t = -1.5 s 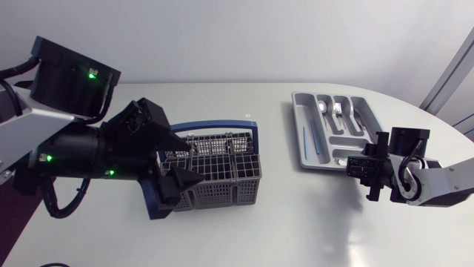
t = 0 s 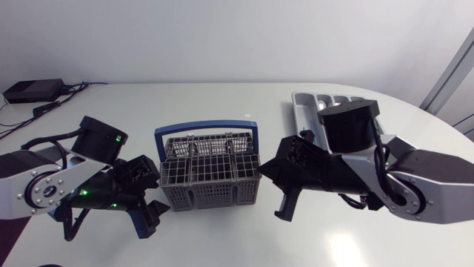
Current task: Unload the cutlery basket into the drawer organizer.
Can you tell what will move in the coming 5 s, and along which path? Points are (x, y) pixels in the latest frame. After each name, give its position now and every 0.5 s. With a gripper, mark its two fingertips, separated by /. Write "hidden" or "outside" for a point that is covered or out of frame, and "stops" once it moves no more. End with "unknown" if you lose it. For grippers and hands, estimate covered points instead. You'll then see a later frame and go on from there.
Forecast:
grey cutlery basket with blue handle: (210, 168) (210, 168) (212, 166) (214, 161) (216, 156) (216, 154) (216, 152) stops
robot's left gripper: (158, 191)/(171, 220) (160, 188)/(173, 216) (163, 179)/(176, 206) (166, 172)/(180, 197) (169, 167)/(182, 191) (168, 163)/(182, 187) (161, 161)/(176, 184) (134, 149)/(154, 175) (108, 152)/(135, 172) (85, 155)/(120, 174) (71, 160)/(111, 171)
robot's right gripper: (258, 172)/(258, 172) (253, 165)/(253, 165) (257, 176)/(257, 176) (248, 193)/(248, 193) (248, 178)/(248, 178) (250, 172)/(250, 172) (254, 174)/(254, 174) (294, 161)/(310, 136) (337, 161)/(370, 135) (366, 163)/(408, 144) (370, 165)/(414, 156)

